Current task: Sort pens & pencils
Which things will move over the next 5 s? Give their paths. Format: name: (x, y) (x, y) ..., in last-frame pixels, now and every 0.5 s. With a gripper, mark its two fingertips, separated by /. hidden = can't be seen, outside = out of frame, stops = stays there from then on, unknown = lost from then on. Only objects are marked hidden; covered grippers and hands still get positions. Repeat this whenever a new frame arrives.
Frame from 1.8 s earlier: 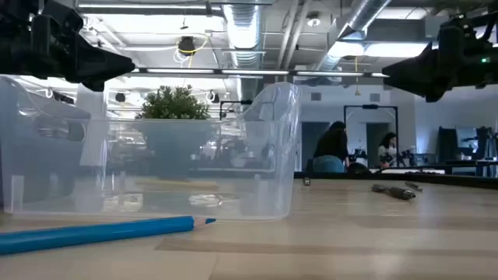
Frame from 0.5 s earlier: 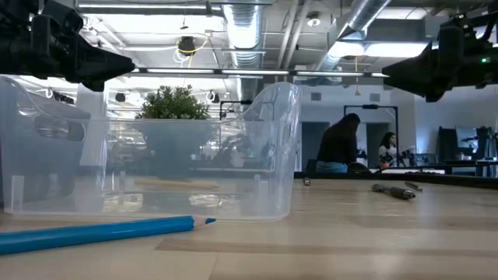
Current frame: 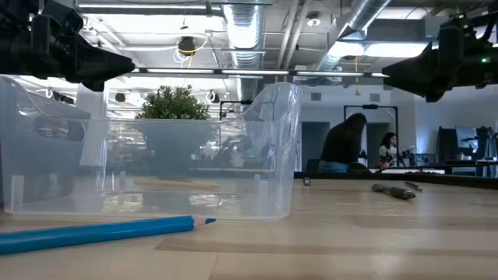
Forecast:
robot's left gripper: (134, 67)/(131, 63) (134, 67)/(131, 63) (134, 67)/(131, 63) (134, 66)/(132, 64) (134, 67)/(132, 63) (134, 66)/(131, 63) (135, 67)/(131, 62) (137, 70)/(129, 59) (136, 73)/(134, 61) (145, 62)/(138, 49) (167, 91)/(154, 91)

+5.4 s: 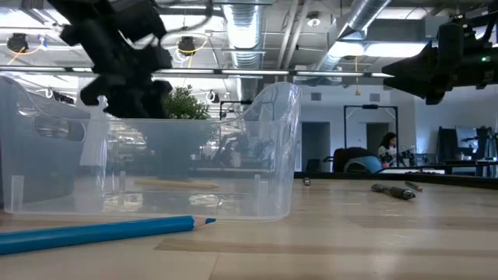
robot's left gripper: (171, 131)/(157, 136) (173, 167)/(156, 171) (170, 189)/(150, 191) (169, 190)/(148, 192) (165, 191)/(152, 192) (164, 191)/(152, 193) (164, 192)/(152, 193) (160, 192)/(154, 193) (159, 193)/(158, 193) (162, 190)/(161, 190) (164, 184)/(164, 184)

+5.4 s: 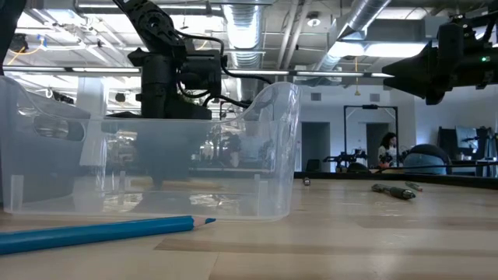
yellow pencil: (176, 184) (173, 170) (162, 122) (123, 66) (72, 16) (43, 38) hidden hidden hidden hidden hidden
robot's left gripper: (163, 184)/(162, 184) (151, 171)/(151, 171) (149, 125)/(149, 125) (121, 63)/(120, 63) (51, 23)/(49, 22) outside outside outside outside outside outside

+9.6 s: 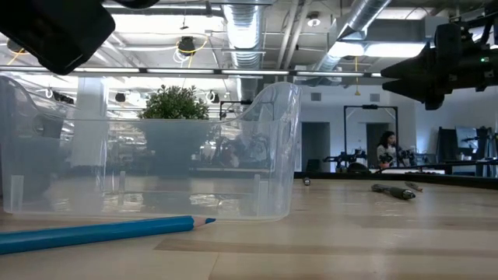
clear plastic bin: (149, 159) (149, 159) (165, 125) (207, 127) (254, 160) stops
robot's left gripper: outside outside outside outside outside outside outside (14, 242)/outside (0, 261)/outside outside outside

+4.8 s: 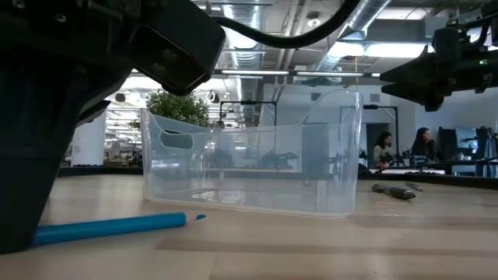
blue pencil: (90, 229) (89, 229) (59, 215) (60, 216) (61, 216) (61, 216) (61, 216) (62, 216) (65, 216) (72, 160) (70, 86)
robot's left gripper: outside outside outside outside outside (11, 234)/(7, 249) outside outside outside (77, 174)/(77, 175) (84, 35)/(84, 34)
robot's right gripper: (380, 78)/(381, 90) (380, 78)/(381, 90) (380, 78)/(381, 90) (380, 78)/(381, 90) (380, 78)/(381, 90) (380, 78)/(381, 90) (380, 78)/(381, 90) (379, 79)/(381, 91) (377, 89)/(379, 99) (376, 84)/(378, 95) (376, 84)/(378, 95)

